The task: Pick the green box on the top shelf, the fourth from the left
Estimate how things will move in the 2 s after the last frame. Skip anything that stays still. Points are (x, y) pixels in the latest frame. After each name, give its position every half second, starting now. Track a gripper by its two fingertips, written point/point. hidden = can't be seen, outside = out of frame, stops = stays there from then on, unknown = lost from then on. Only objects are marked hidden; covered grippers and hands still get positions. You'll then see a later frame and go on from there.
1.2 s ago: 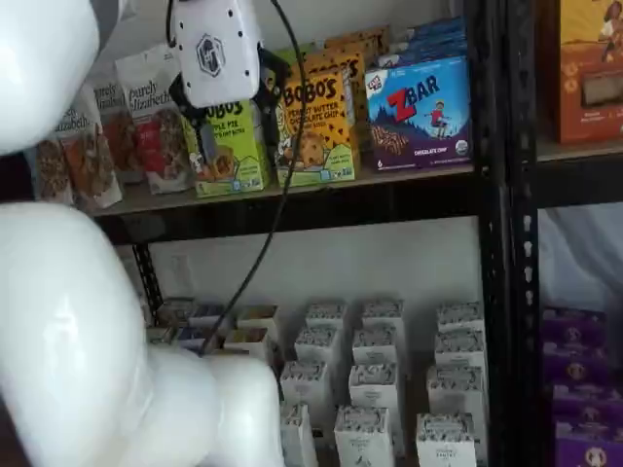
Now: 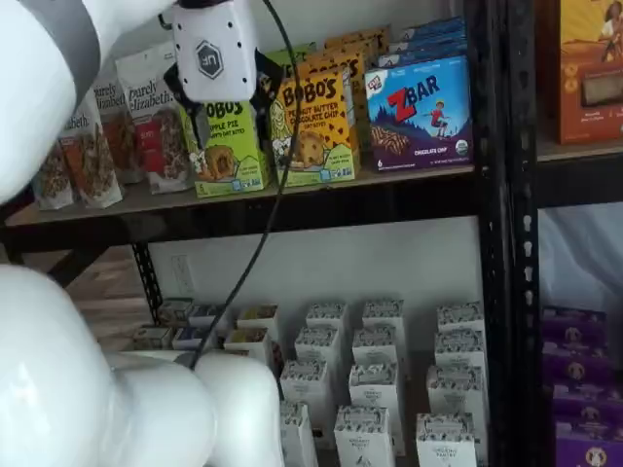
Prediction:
white gripper with black fingers: (201, 149)/(266, 142) (202, 130)/(261, 121) (202, 114)/(257, 106) (200, 100)/(254, 93) (196, 96)/(248, 90)

